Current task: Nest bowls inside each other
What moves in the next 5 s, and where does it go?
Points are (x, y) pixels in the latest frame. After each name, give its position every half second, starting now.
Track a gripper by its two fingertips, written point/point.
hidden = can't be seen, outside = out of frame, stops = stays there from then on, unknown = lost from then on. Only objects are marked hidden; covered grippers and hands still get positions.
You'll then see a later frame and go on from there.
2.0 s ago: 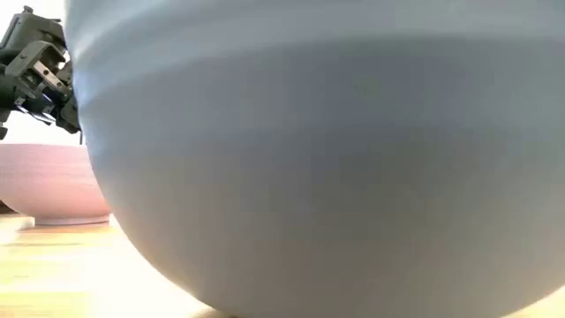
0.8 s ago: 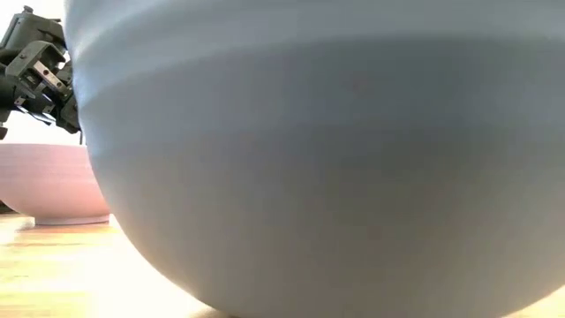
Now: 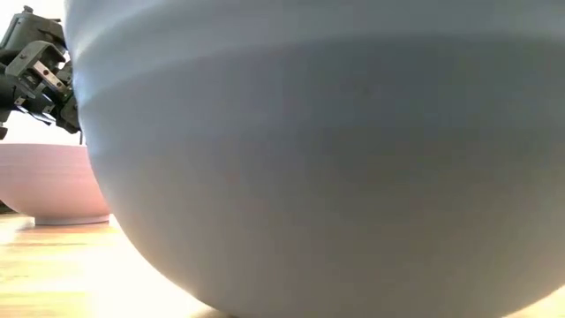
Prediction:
black robot gripper: (124, 110)/(132, 108) (124, 110)/(132, 108) (126, 108)/(135, 106) (137, 93)/(146, 92) (172, 42)/(181, 41) outside outside outside outside outside outside

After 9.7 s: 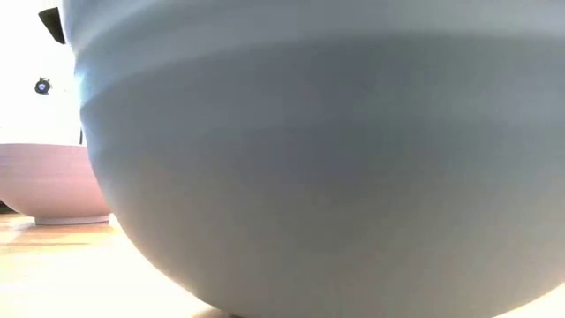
black robot gripper: (119, 75)/(146, 64) (121, 82)/(147, 71) (123, 89)/(149, 78) (124, 93)/(151, 82) (125, 95)/(152, 83) (126, 96)/(152, 85) (127, 98)/(152, 87) (128, 99)/(152, 89) (131, 100)/(148, 92) (135, 100)/(144, 96) (135, 100)/(144, 96)

